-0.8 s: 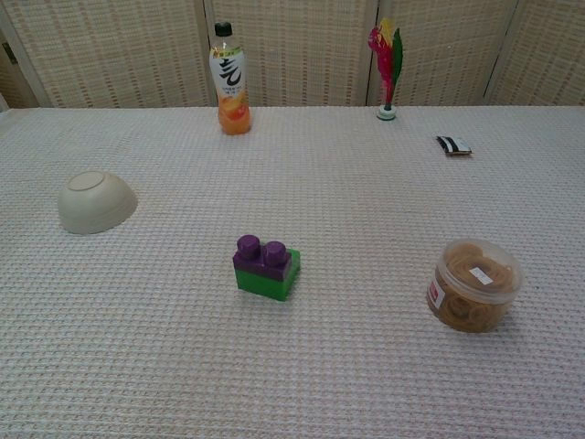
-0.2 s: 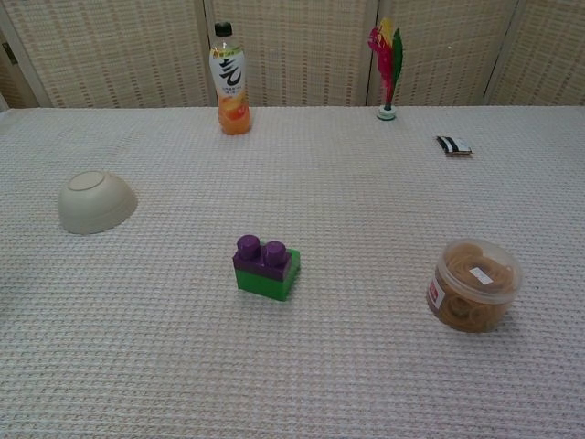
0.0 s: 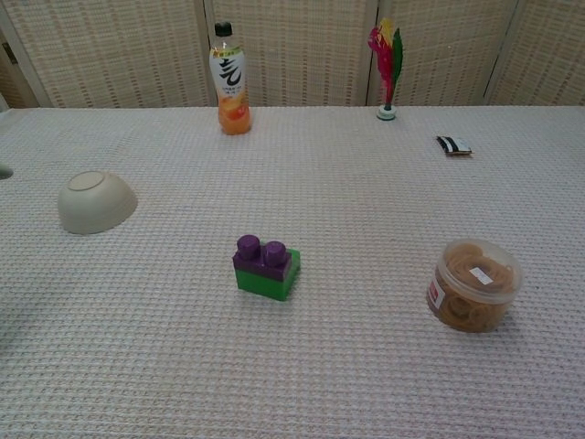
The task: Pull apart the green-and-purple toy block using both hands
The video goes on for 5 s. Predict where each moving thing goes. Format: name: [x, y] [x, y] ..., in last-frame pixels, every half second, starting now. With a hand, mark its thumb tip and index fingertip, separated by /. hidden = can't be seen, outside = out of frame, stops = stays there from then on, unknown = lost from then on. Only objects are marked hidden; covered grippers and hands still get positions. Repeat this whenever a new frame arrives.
purple toy block: [262, 258] [262, 258] [262, 258] [262, 258] [262, 258] [262, 254] [261, 247] [250, 245] [234, 243] [240, 230] [222, 181]
green toy block: [268, 272] [268, 272] [268, 272] [268, 272] [268, 272] [269, 268] [271, 262] [266, 262] [259, 256] [267, 239] [260, 193]
left robot hand: [0, 270]/[13, 174] [42, 316]/[110, 231] [144, 285]/[180, 234] [202, 272]/[231, 228] [246, 268]/[270, 228] [263, 276]/[283, 241] [266, 267]/[283, 237] [249, 266]/[264, 242] [234, 264]/[247, 241] [239, 248]/[252, 225] [220, 205]/[236, 172]

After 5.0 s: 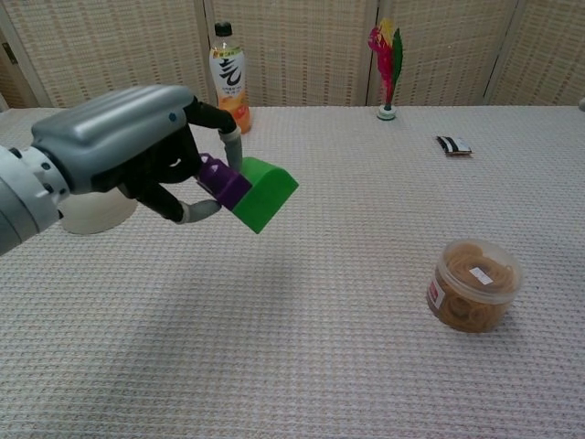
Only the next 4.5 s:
purple toy block: [222, 181] [225, 165] [253, 168] [270, 168] [271, 147] [264, 111] [212, 149] [188, 209] [186, 224] [205, 207]
green toy block: [260, 193] [268, 177] [293, 182] [306, 186] [308, 190] [320, 193] [395, 170] [512, 162] [499, 195] [439, 218]
left robot hand: [220, 205]/[236, 172] [223, 190]/[240, 154] [250, 194]/[268, 157] [268, 195]/[288, 157] [273, 173]/[293, 133] [268, 137]/[285, 96] [215, 170]/[231, 136] [190, 225]/[203, 198] [189, 237]/[200, 213] [186, 239]/[211, 180]
right robot hand: [583, 165]/[580, 104] [476, 163]/[408, 103] [376, 174]/[333, 133] [309, 182]/[287, 151] [304, 188]/[290, 156] [317, 194]/[302, 161] [397, 182]/[370, 139] [513, 186]/[479, 140] [501, 219]/[472, 177] [503, 222]/[455, 153]

